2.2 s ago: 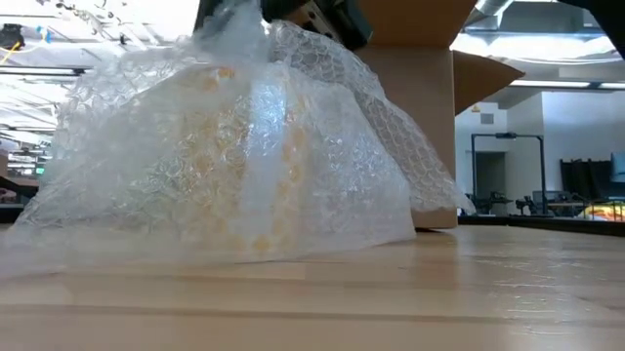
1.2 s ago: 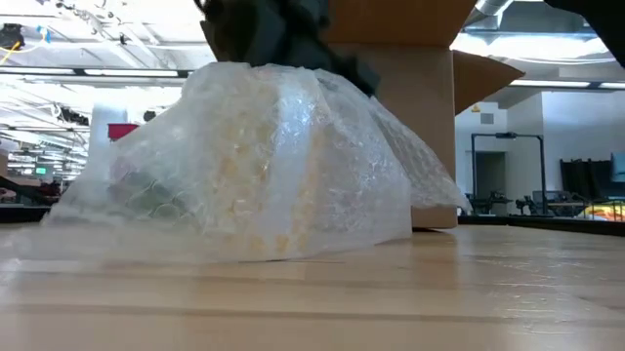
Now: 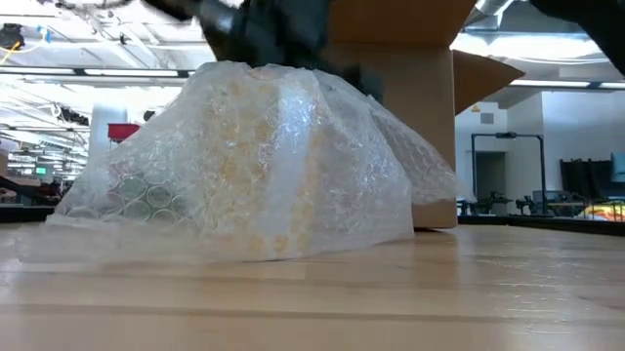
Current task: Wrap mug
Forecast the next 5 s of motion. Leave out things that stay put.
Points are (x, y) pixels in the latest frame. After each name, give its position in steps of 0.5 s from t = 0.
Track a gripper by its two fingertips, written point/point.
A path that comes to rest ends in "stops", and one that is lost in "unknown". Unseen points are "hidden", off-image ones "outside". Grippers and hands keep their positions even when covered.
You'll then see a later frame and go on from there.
white mug with yellow dots: (264, 162) (264, 162) (267, 162) (276, 161) (280, 161) (287, 161) (297, 160) (301, 159) (309, 159) (295, 161) (294, 161)
clear bubble wrap sheet: (252, 175) (245, 177) (240, 177) (248, 174) (252, 174) (258, 174) (269, 175) (269, 175) (273, 174) (264, 177) (263, 177)
right gripper: (259, 137)/(270, 138) (251, 142)/(266, 144) (242, 145)/(260, 147) (249, 95)/(263, 96) (269, 87)/(281, 88) (273, 86)/(285, 87) (264, 59)/(275, 59) (312, 93)/(329, 94) (269, 146)/(283, 149) (261, 32)/(281, 37) (276, 60)/(335, 70)

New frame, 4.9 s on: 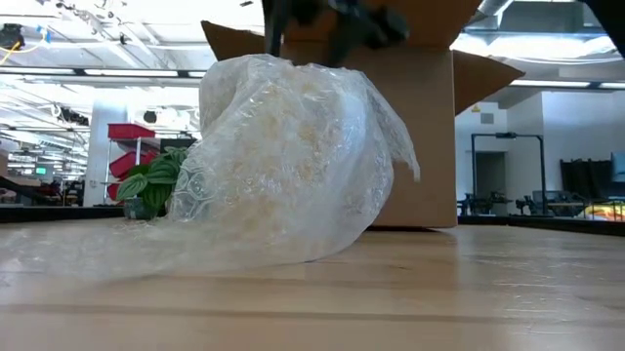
white mug with yellow dots: (294, 161) (295, 161) (295, 161) (294, 162) (297, 163) (304, 165) (310, 168) (319, 168) (329, 165) (326, 167) (316, 171)
clear bubble wrap sheet: (264, 177) (262, 177) (262, 177) (263, 177) (273, 177) (298, 174) (322, 172) (340, 171) (348, 171) (356, 159) (365, 137)
left gripper: outside outside outside outside outside outside outside outside (243, 104)/(237, 105) (246, 95)/(239, 96) (257, 82)/(247, 83)
right gripper: (271, 59)/(330, 68) (295, 66)/(356, 78) (335, 84)/(387, 87) (375, 101)/(417, 95) (405, 104)/(437, 95) (418, 86)/(440, 80) (431, 67)/(443, 66) (446, 93)/(462, 100) (464, 183)/(507, 205) (477, 182)/(490, 192) (448, 85)/(456, 90)

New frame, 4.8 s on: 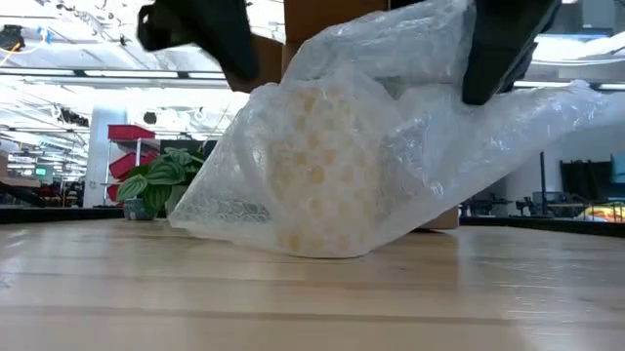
white mug with yellow dots: (317, 171) (313, 171) (310, 171) (309, 172) (311, 171) (313, 169) (314, 165) (321, 160) (338, 165) stops
clear bubble wrap sheet: (371, 137) (356, 137) (350, 136) (356, 135) (363, 136) (370, 128) (368, 123) (368, 125) (399, 128) (416, 135) (420, 135)
left gripper: (251, 80)/(241, 78) (266, 86)/(256, 90) (275, 90)/(266, 98) outside (293, 78)/(282, 82) (291, 63)/(283, 67) (289, 49)/(282, 53) (286, 74)/(279, 81) (320, 62)/(309, 66) (327, 70)/(315, 74) (326, 71)/(315, 75)
right gripper: (467, 98)/(475, 103) (419, 66)/(427, 70) (392, 36)/(400, 45) (399, 21)/(411, 41) (421, 37)/(435, 46) (416, 19)/(426, 22) (405, 8)/(415, 12) outside outside outside outside

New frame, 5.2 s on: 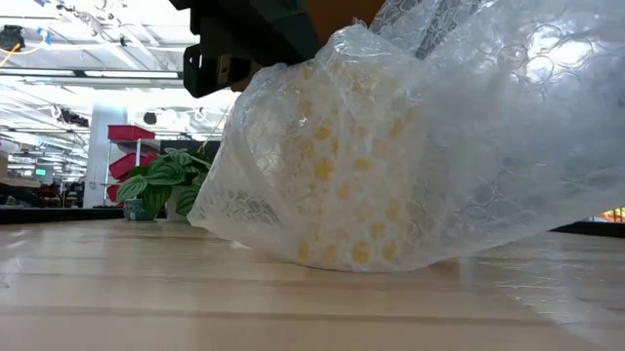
white mug with yellow dots: (337, 164) (337, 164) (347, 158) (353, 165) (352, 167) (338, 163) (328, 163) (341, 170) (336, 173) (329, 169) (323, 165)
clear bubble wrap sheet: (420, 135) (399, 123) (361, 125) (381, 132) (374, 134) (359, 129) (349, 130) (366, 139) (345, 131) (335, 128) (326, 126)
left gripper: (325, 71)/(314, 75) (320, 73)/(310, 78) (315, 77)/(308, 83) (376, 24)/(363, 29) outside outside (323, 82)/(312, 91) (386, 41)/(369, 47) outside outside outside
right gripper: outside outside (393, 20)/(405, 12) (425, 59)/(435, 49) (410, 51)/(420, 41) (391, 36)/(401, 27) (387, 34)/(397, 25) (422, 76)/(436, 69) (390, 48)/(402, 45) (377, 35)/(399, 53) (364, 23)/(397, 61)

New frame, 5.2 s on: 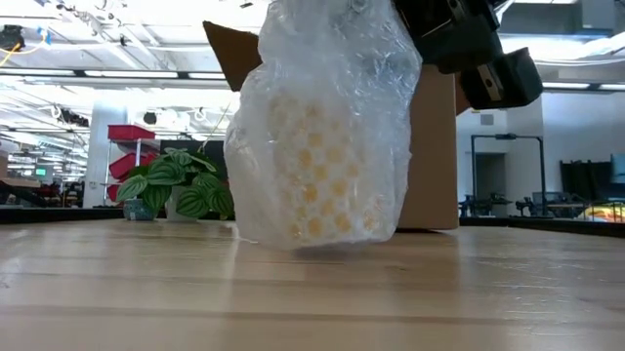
white mug with yellow dots: (320, 164) (319, 167) (317, 167) (316, 162) (313, 169) (311, 177) (304, 176) (273, 189) (244, 199) stops
clear bubble wrap sheet: (322, 125) (322, 128) (322, 130) (321, 128) (319, 134) (317, 141) (303, 131) (272, 140) (254, 137) (257, 137) (268, 144)
left gripper: outside outside (322, 56)/(309, 50) (322, 56)/(308, 50) (320, 56)/(306, 51) (318, 56)/(305, 51) (266, 8)/(257, 5) (236, 17)/(228, 13) outside (178, 46)/(187, 10) (254, 41)/(245, 43)
right gripper: (359, 18)/(395, 64) (354, 16)/(397, 67) (363, 7)/(397, 62) outside outside (369, 90)/(391, 103) (373, 113)/(389, 120) (323, 149)/(335, 156) (294, 162)/(309, 172) (299, 97)/(327, 137) outside

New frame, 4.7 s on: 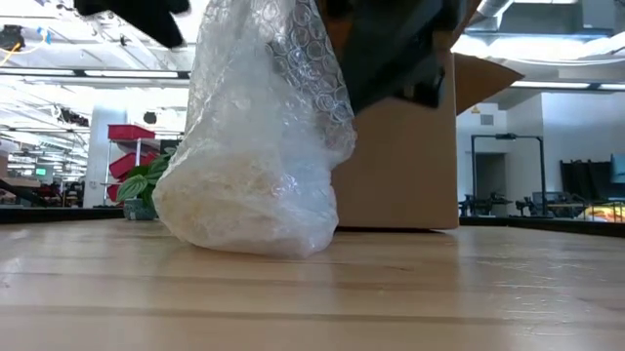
white mug with yellow dots: (241, 199) (246, 196) (246, 196) (245, 195) (240, 193) (244, 193) (250, 194) (256, 194) (252, 193) (273, 190) (260, 191)
clear bubble wrap sheet: (259, 137) (273, 148) (272, 159) (271, 171) (269, 171) (272, 171) (276, 172) (280, 174) (262, 181) stops
left gripper: (178, 46)/(187, 10) (305, 37)/(283, 64) (308, 48)/(280, 72) (308, 16)/(289, 23) (280, 50)/(271, 68) (275, 70)/(265, 91) (278, 83)/(263, 101) (280, 96)/(262, 111) (272, 105)/(257, 115) (274, 106)/(256, 121) (254, 107)/(239, 118)
right gripper: (303, 63)/(337, 119) outside (307, 16)/(339, 56) (339, 114)/(354, 127) (357, 156)/(368, 169) (376, 126)/(387, 135) (397, 83)/(406, 85) (418, 39)/(426, 35) (343, 139)/(362, 147) (321, 103)/(328, 111) (325, 132)/(342, 140)

